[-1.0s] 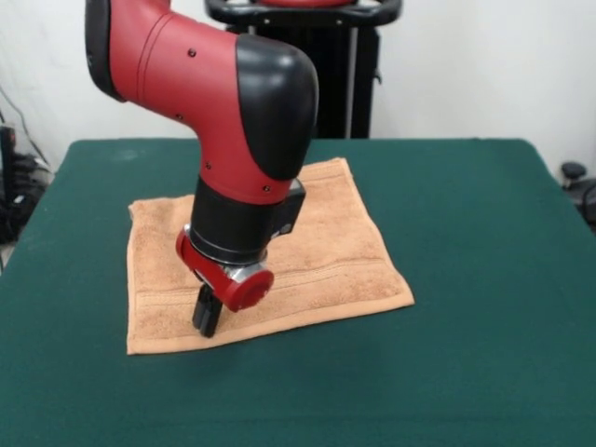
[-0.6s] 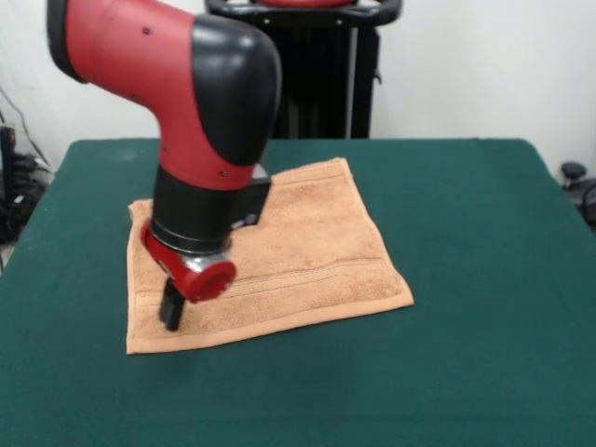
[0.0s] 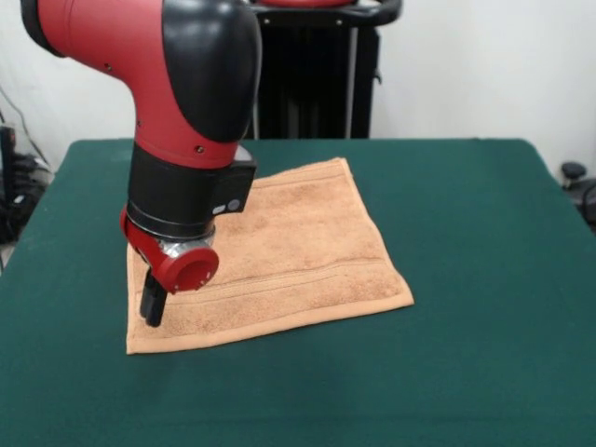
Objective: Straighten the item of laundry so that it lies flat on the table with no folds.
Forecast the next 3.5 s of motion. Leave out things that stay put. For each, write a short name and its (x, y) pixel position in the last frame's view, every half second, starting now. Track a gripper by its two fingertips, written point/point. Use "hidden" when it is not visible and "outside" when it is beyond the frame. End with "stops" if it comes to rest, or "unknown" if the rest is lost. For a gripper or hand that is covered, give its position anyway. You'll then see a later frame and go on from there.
gripper: (149, 323)/(149, 323) (156, 326)/(156, 326) (159, 328)/(159, 328) (155, 327)/(155, 327) (157, 334)/(157, 334) (165, 361)/(165, 361) (168, 363)/(168, 363) (72, 290)/(72, 290)

